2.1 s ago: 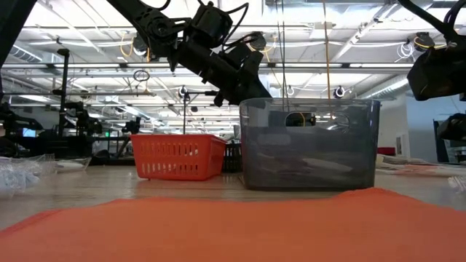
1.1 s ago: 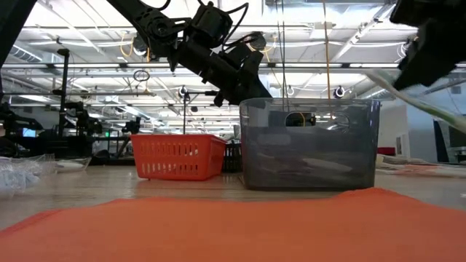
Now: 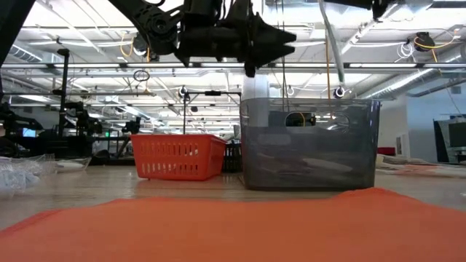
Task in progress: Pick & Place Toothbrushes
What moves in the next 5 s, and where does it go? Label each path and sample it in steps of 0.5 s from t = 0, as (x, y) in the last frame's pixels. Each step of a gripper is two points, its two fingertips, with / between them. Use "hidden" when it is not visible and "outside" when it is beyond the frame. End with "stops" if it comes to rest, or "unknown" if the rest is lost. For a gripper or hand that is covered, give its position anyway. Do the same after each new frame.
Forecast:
green wrapped toothbrush: (331, 36) (304, 39) (296, 44) (293, 47) (265, 56) (221, 77) (193, 90) (186, 108) (179, 125) (174, 143) (173, 151)
robot's left gripper: (293, 47)/(294, 36) (298, 33)/(299, 23) (298, 33)/(300, 25) (299, 33)/(299, 33) (281, 50)/(281, 49) (230, 75)/(230, 75) (205, 90)/(205, 90) (204, 105)/(205, 105) (191, 128)/(194, 126) (191, 128)/(200, 123) (187, 121)/(198, 113)
robot's right gripper: outside (299, 9)/(299, 9) (289, 14)/(289, 14) (289, 16)/(289, 16) (292, 19)/(293, 22) (296, 20)/(298, 24) (296, 21)/(298, 25) (297, 25)/(298, 28) stops

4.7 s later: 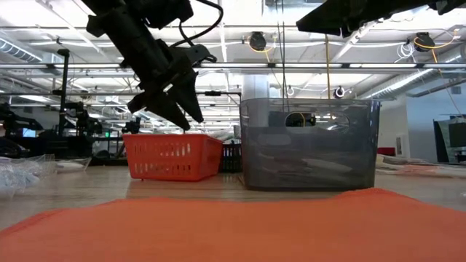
blue wrapped toothbrush: (9, 175) (9, 175) (9, 175) (9, 175) (20, 157) (39, 128) (58, 98) (143, 62) (227, 32) (239, 35) (248, 35)
robot's left gripper: (192, 127)/(203, 121) (161, 117)/(170, 106) (66, 120)/(56, 106) (1, 148)/outside outside outside (40, 123)/(40, 123) (196, 29)/(196, 29) (252, 8)/(252, 8) (264, 11)/(264, 11) (265, 18)/(266, 17)
robot's right gripper: (297, 25)/(298, 28) (297, 27)/(298, 30) (297, 27)/(299, 31) (297, 27)/(299, 31) (298, 30)/(299, 33) (298, 30)/(299, 33) (297, 27)/(298, 31) (292, 19)/(291, 24) outside/(278, 7) outside/(266, 3) (266, 0)/(266, 1)

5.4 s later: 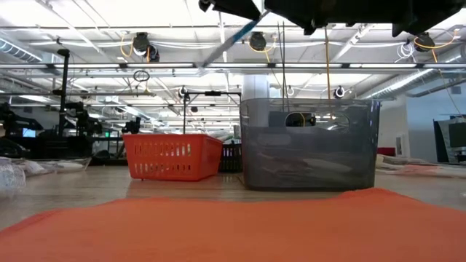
blue wrapped toothbrush: (244, 31) (250, 47) (232, 80) (216, 108) (208, 123) (205, 132) (205, 134) (203, 140) hidden hidden hidden
black plastic basket: (220, 157) (220, 157) (220, 157) (220, 157) (217, 157) (212, 158) stops
robot's left gripper: (257, 18)/(257, 17) (230, 36)/(230, 36) (234, 35)/(234, 34) stops
robot's right gripper: (265, 5)/(265, 6) (264, 25)/(264, 25) (244, 62)/(244, 63) (225, 92)/(225, 93) (216, 105)/(216, 105) (215, 112)/(216, 113) (215, 114)/(218, 117) (218, 110)/(223, 115) (237, 104)/(241, 108) (299, 109)/(298, 112) (353, 114)/(353, 116)

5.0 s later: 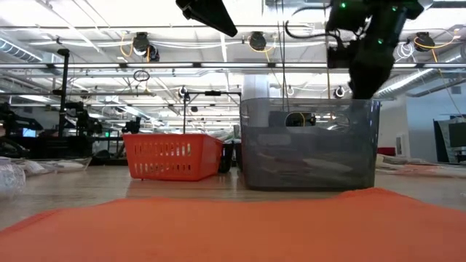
pink wrapped toothbrush: (419, 168) (419, 168) (419, 168) (419, 168) (418, 143) (355, 77) (317, 33) (306, 23) (305, 23) (302, 25) (301, 26)
robot's left gripper: (235, 35)/(235, 35) (235, 35)/(235, 35) (235, 39)/(235, 38) (235, 39)/(235, 39) (237, 36)/(238, 36) (251, 24)/(252, 23) (268, 12)/(269, 11) (287, 25)/(295, 17) (303, 22)/(313, 11) (306, 39)/(317, 29) (308, 40)/(317, 30)
robot's right gripper: (353, 114)/(353, 116) (384, 147)/(382, 147) (387, 155)/(385, 154) (383, 165)/(382, 165) (371, 137)/(371, 137) (327, 58)/(327, 58) (303, 2)/(303, 2) outside outside outside outside

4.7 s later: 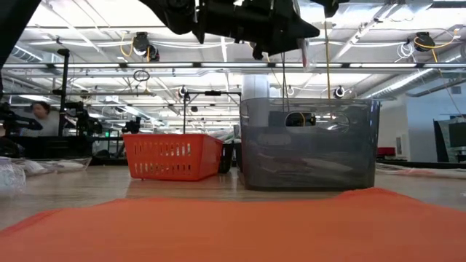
pink wrapped toothbrush: (301, 26) (301, 27) (301, 28) (297, 34) (284, 57) (269, 83) hidden hidden hidden hidden hidden
robot's left gripper: (306, 40)/(317, 30) (311, 37)/(317, 30) (313, 39)/(314, 37) (309, 47)/(310, 46) (291, 80)/(292, 80) (272, 104)/(273, 103) (270, 114)/(272, 113) (270, 130)/(275, 129) (269, 130)/(277, 127) (250, 117)/(257, 114) (184, 111)/(189, 115)
robot's right gripper: outside outside outside outside outside/(299, 1) outside/(300, 2) outside/(299, 4) outside/(299, 5) stops

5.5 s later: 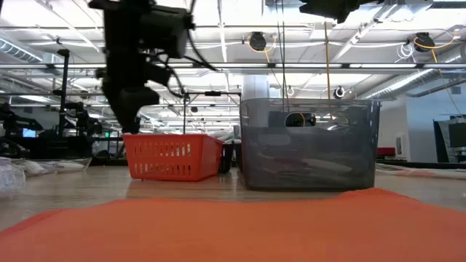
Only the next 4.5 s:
purple wrapped toothbrush: (48, 165) (48, 165) (48, 165) (47, 165) (45, 165) (45, 165) (56, 146) (110, 98) (181, 44) (205, 28)
robot's left gripper: (120, 123)/(125, 130) (57, 142)/(65, 149) (55, 158)/(65, 164) (56, 158)/(66, 163) (54, 168)/(63, 173) (59, 172)/(60, 172) (81, 155)/(81, 155) (139, 106)/(140, 106) (196, 30)/(196, 30) (227, 4)/(227, 3)
robot's right gripper: outside/(300, 9) outside/(300, 8) outside/(300, 8) outside/(300, 8) outside/(298, 9) outside/(298, 10) outside/(298, 10) outside/(297, 10) (287, 7)/(288, 17) outside/(277, 8)

